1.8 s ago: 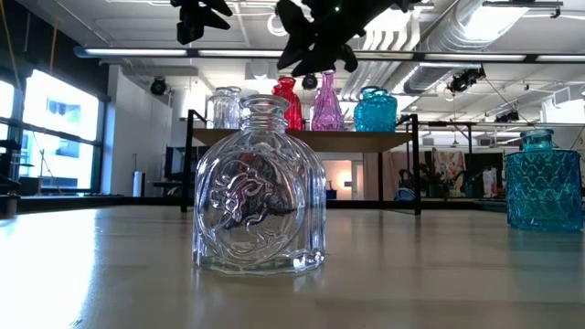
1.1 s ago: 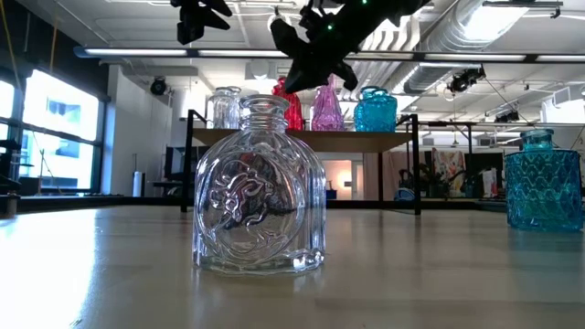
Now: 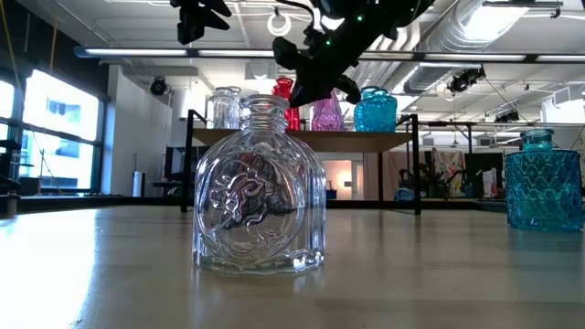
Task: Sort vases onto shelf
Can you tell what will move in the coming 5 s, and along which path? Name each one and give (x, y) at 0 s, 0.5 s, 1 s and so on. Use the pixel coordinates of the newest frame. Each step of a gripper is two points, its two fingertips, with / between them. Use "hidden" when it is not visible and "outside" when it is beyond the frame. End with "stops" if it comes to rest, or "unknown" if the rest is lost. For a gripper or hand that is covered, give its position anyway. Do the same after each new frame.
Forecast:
robot's left gripper: (229, 28)/(230, 18) (229, 28)/(230, 18) (229, 28)/(230, 18) (229, 28)/(230, 18) (229, 28)/(230, 18) (225, 31)/(226, 21) (214, 46)/(215, 35) (209, 40)/(208, 28) (212, 30)/(213, 16) (214, 41)/(219, 30) (213, 40)/(219, 29)
robot's right gripper: (289, 105)/(290, 105) (282, 109)/(283, 109) (279, 104)/(280, 105) (278, 100)/(279, 101) (277, 98)/(278, 99) (274, 89)/(275, 90) (279, 45)/(280, 46) outside outside/(364, 1) (454, 42)/(458, 50) (509, 73)/(511, 79)

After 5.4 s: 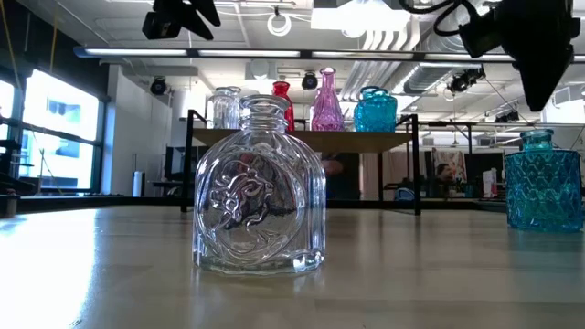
teal cylindrical glass vase: (543, 183) (543, 183) (542, 183) (540, 184) (538, 172) (499, 127) (459, 104) (421, 89) (390, 80) (391, 90) (392, 100)
robot's right gripper: (533, 105)/(536, 109) (536, 132)/(540, 135) (530, 137)/(534, 139) (532, 145)/(533, 145) (540, 140)/(540, 140) (501, 93)/(501, 93) (446, 46)/(446, 46) (409, 41)/(409, 41) (397, 59)/(397, 59) (394, 74)/(394, 74) (396, 80)/(396, 80)

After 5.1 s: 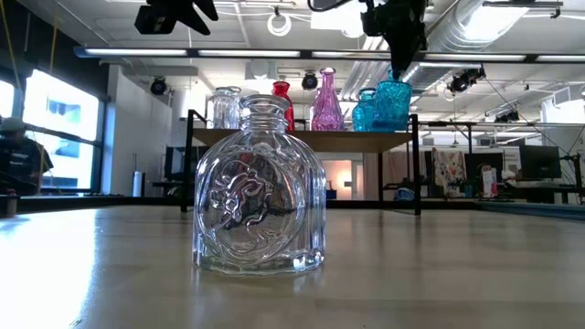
robot's left gripper: (209, 35)/(216, 23) (210, 35)/(216, 23) (210, 35)/(216, 23) (210, 35)/(216, 23) (210, 35)/(216, 23) (210, 35)/(216, 23) (210, 35)/(216, 23) (210, 35)/(216, 23) (210, 35)/(216, 23) (204, 25)/(209, 11) (130, 4)/outside
robot's right gripper: (396, 80)/(396, 80) (395, 80)/(395, 80) (393, 81)/(393, 81) (393, 81)/(393, 81) (392, 81)/(392, 81) (393, 81)/(393, 81) (392, 81)/(393, 82) (389, 81)/(390, 82) (388, 76)/(390, 76) (390, 58)/(392, 59) (390, 44)/(392, 46)

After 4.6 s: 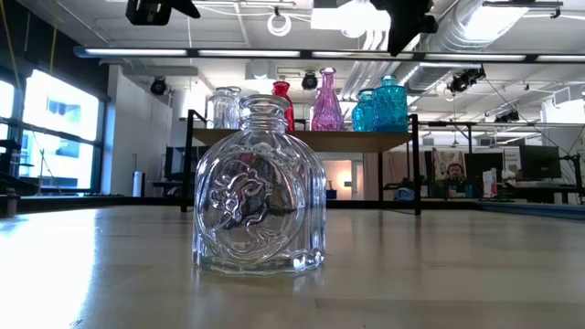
robot's left gripper: (199, 19)/(205, 4) (105, 1)/outside outside outside outside outside outside outside outside outside outside
robot's right gripper: (390, 54)/(392, 56) (390, 41)/(392, 43) (391, 33)/(392, 36) stops

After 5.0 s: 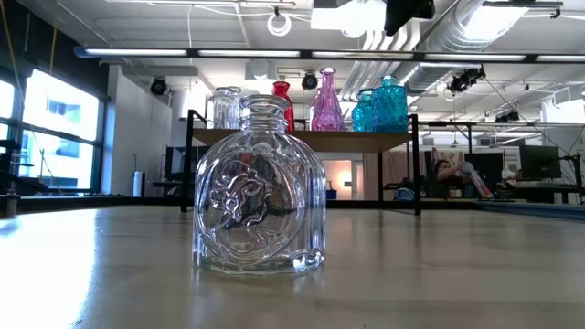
purple teardrop glass vase: hidden hidden (70, 39) (164, 39) (204, 35) (232, 27) (260, 19) (264, 18) (270, 14) (280, 5) (285, 3)
robot's right gripper: (387, 32)/(388, 35) (387, 32)/(389, 35) (389, 21)/(391, 24) outside outside outside/(262, 8) outside outside outside outside outside

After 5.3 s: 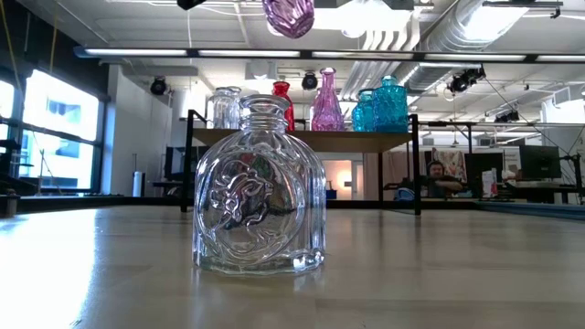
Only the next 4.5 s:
purple teardrop glass vase: (287, 4) (317, 1) (366, 0) (389, 1) (403, 3) (422, 1) (447, 2) (444, 13) (419, 30) (391, 46)
robot's right gripper: outside outside outside outside (365, 4)/(368, 8) outside outside outside/(409, 4) (385, 19)/(388, 28) (365, 21)/(367, 31)

